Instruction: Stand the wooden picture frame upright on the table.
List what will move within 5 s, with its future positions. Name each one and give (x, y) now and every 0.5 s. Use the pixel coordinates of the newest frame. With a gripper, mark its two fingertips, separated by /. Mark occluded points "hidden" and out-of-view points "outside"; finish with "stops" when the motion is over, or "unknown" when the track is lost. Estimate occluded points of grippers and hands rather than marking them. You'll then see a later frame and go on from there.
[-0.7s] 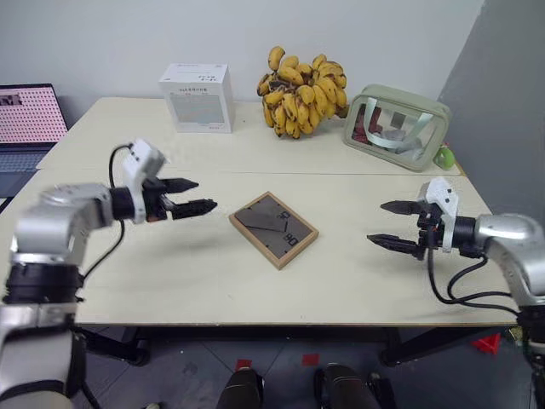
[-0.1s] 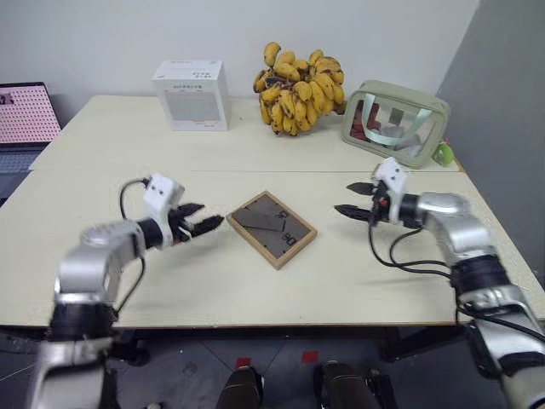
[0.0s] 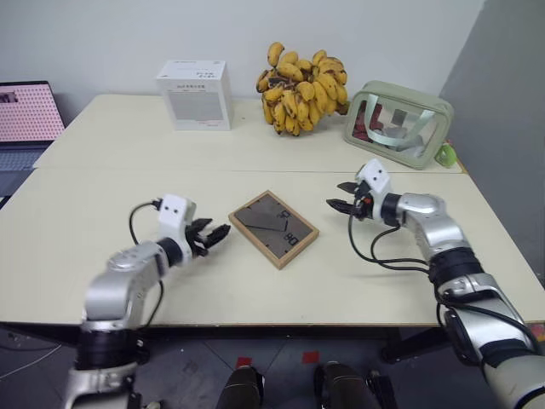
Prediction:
wooden picture frame: (274, 230) (283, 239) (287, 246) (287, 251) (285, 251) (283, 244) (284, 234) (293, 196) (291, 193) (297, 199) (307, 202)
left gripper: (213, 220)/(231, 226) (239, 234)/(248, 238) (255, 248)/(258, 249) (256, 262)/(259, 260) (265, 268)/(268, 264) (279, 265)/(283, 258) (272, 255)/(275, 250) (281, 223)/(285, 217) (280, 221)/(283, 215) (284, 225)/(288, 219) (294, 228)/(298, 221)
right gripper: (336, 186)/(326, 201) (325, 221)/(319, 229) (320, 244)/(318, 247) (327, 248)/(325, 251) (324, 251)/(322, 254) (314, 249)/(312, 253) (321, 234)/(319, 237) (302, 190)/(298, 194) (291, 186)/(281, 195) (359, 179)/(346, 213) (346, 182)/(342, 204)

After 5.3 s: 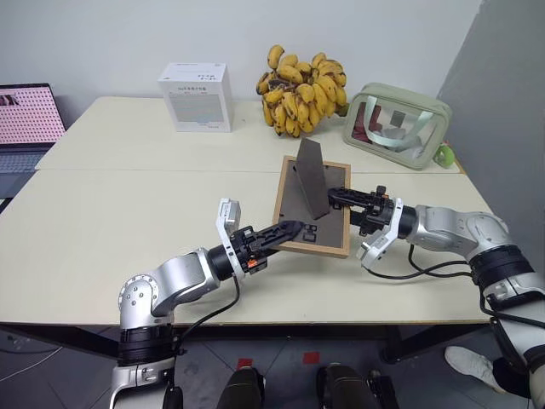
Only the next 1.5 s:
wooden picture frame: (313, 205) (322, 193) (273, 174) (271, 192)
left gripper: (300, 231)/(304, 224) (264, 227)/(270, 213) (228, 223)/(258, 239) (220, 218)/(248, 234)
right gripper: (328, 193)/(330, 202) (340, 183)/(339, 202) (283, 185)/(275, 193) (283, 202)/(275, 217)

